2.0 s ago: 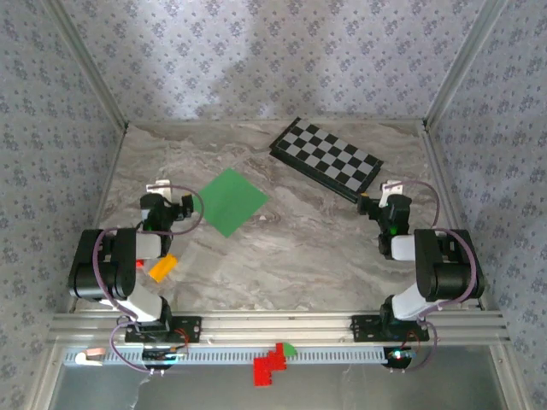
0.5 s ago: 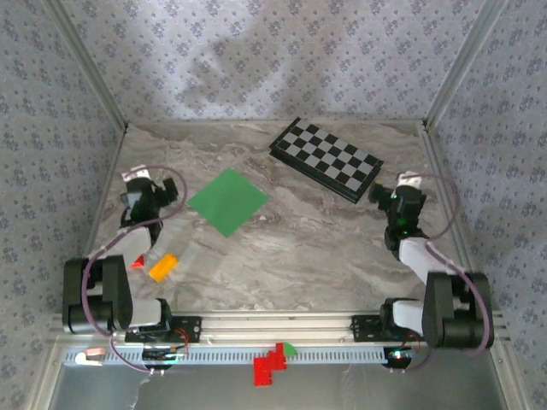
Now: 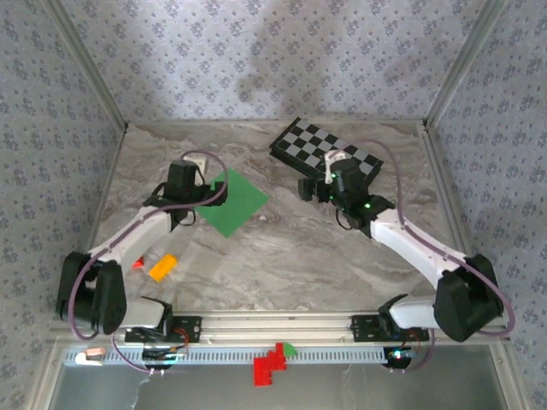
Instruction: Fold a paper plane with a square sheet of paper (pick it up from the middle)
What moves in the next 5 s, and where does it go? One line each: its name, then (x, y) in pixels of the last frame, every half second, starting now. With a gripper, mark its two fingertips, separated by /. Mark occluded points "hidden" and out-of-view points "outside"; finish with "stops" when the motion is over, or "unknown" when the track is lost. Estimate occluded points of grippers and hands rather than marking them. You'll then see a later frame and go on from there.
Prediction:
green paper sheet: (228, 202) (228, 202) (228, 202) (244, 218) (244, 218) (244, 218) (244, 218) (244, 218) (248, 217) (261, 218) (278, 219)
robot's left gripper: (190, 186)/(219, 187) (206, 196)/(231, 203) (208, 205)/(231, 208) (231, 221)/(257, 222) (228, 210)/(253, 217) (230, 213)/(255, 221) (233, 214)/(258, 222) (233, 214)/(258, 222) (235, 215)/(256, 220) (260, 220)/(267, 220) (273, 223)/(277, 221)
robot's right gripper: (305, 181)/(335, 177) (307, 188)/(336, 183) (322, 190)/(350, 191) (322, 189)/(349, 191) (325, 190)/(351, 192) (325, 191)/(351, 193) (325, 191)/(351, 194) (324, 192)/(350, 195) (325, 192)/(350, 195) (325, 193)/(351, 195) (314, 198)/(340, 198)

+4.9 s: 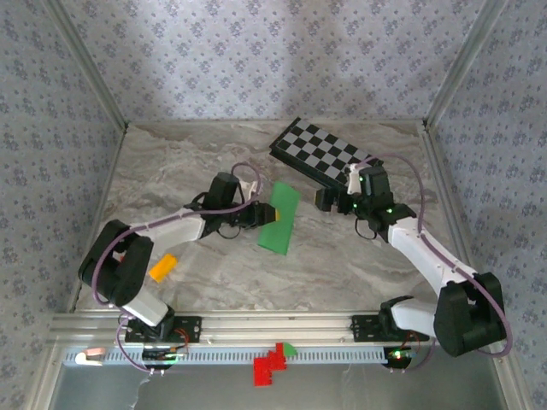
green paper sheet: (279, 218) (272, 230) (268, 235) (268, 235) (268, 235) (266, 235) stops
robot's left gripper: (274, 219)/(279, 217) (266, 235)/(271, 232) (259, 238)/(266, 235) (259, 238)/(267, 236) (256, 238)/(270, 235) (250, 240)/(265, 237) (249, 240)/(260, 237) stops
robot's right gripper: (319, 196)/(345, 197) (294, 215)/(319, 211) (276, 222)/(289, 220) (271, 220)/(278, 219) (270, 219)/(276, 219) (269, 220)/(274, 220) (267, 218)/(274, 218) (286, 205)/(295, 205) (286, 208)/(296, 208) stops

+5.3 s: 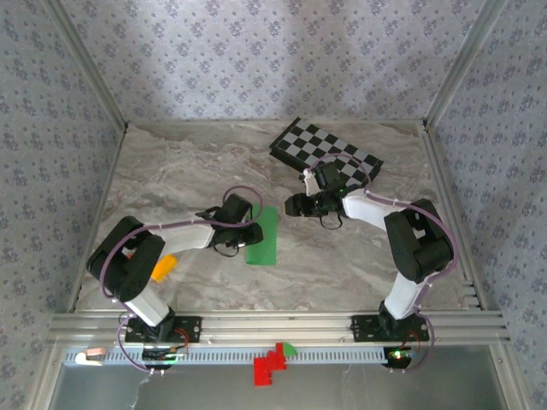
robot's left gripper: (247, 240)/(258, 236) (247, 240)/(257, 237) (247, 241)/(257, 238) (247, 241)/(257, 238) (247, 241)/(258, 238) (247, 241)/(257, 238) (247, 241)/(257, 238) (247, 239)/(259, 236) (235, 232)/(248, 230) (252, 230)/(259, 228) (249, 229)/(256, 227)
robot's right gripper: (287, 210)/(299, 210) (291, 212)/(291, 212) (287, 216)/(287, 216) (286, 216)/(286, 216) (277, 227)/(277, 227) (271, 233)/(271, 233) stops

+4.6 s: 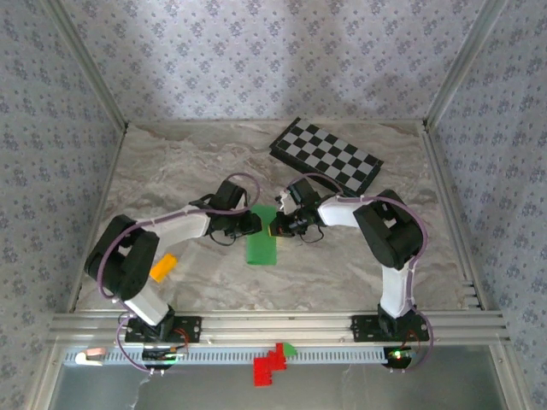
robot's left gripper: (251, 230)/(258, 228) (248, 229)/(255, 227) (245, 229)/(253, 227) (249, 239)/(257, 236) (247, 237)/(256, 234) (248, 246)/(257, 242) (250, 250)/(259, 247) (249, 250)/(259, 246) (246, 256)/(256, 252) (246, 259)/(255, 255) (246, 243)/(255, 238)

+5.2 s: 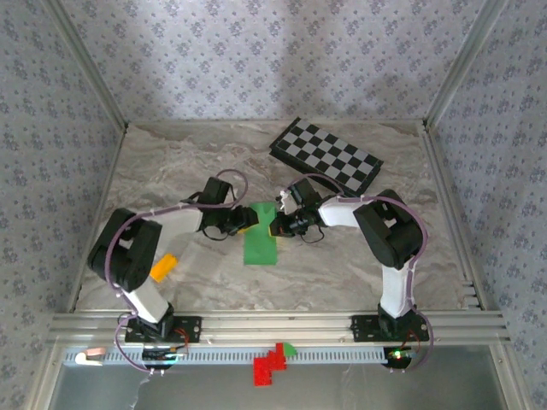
robot's left gripper: (248, 227)/(257, 223) (248, 222)/(257, 217) (250, 213)/(258, 208) (252, 209)/(261, 204) (249, 209)/(257, 204) (251, 214)/(261, 209) (243, 217)/(252, 211) (251, 237)/(260, 233) (245, 243)/(254, 238) (245, 250)/(254, 245) (245, 247)/(251, 243)

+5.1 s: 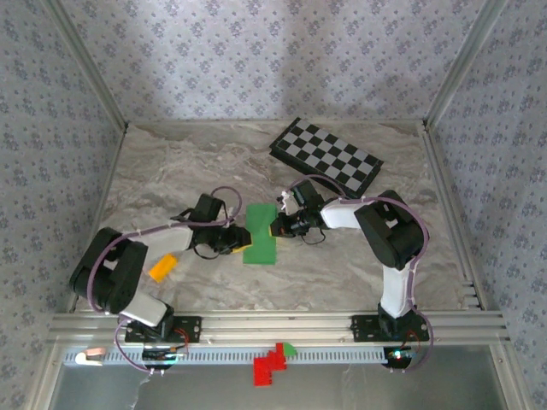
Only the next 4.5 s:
robot's right gripper: (272, 235)/(273, 235) (272, 235)/(273, 235) (272, 235)/(273, 235) (272, 235)/(273, 235) (272, 235)/(273, 235) (273, 235)/(273, 235) (276, 238)/(276, 238) (276, 237)/(278, 237) (250, 233)/(251, 233) (253, 233)/(253, 233)

